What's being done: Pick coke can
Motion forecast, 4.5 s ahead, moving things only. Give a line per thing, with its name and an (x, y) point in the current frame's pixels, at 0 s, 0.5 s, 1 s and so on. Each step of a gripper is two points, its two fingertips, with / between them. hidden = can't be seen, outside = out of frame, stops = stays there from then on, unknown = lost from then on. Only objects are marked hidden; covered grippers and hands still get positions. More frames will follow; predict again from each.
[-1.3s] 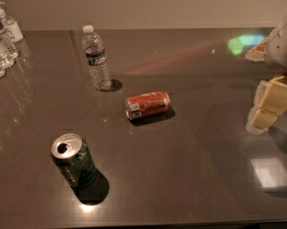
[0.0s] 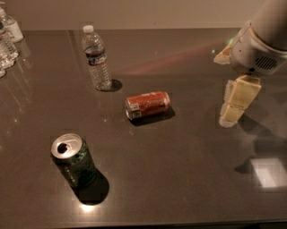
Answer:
red coke can: (148, 106) (148, 106) (148, 106) (148, 106) (148, 106) (148, 106) (148, 106) (148, 105) (152, 93) (158, 75)
robot gripper: (226, 124)/(216, 60) (211, 123)/(200, 63) (196, 122)/(184, 65) (183, 122)/(169, 70) (174, 123)/(158, 74) (166, 125)/(149, 78) (158, 123)/(143, 85) (153, 117)/(144, 92) (156, 103)/(149, 82) (162, 85)/(155, 64)

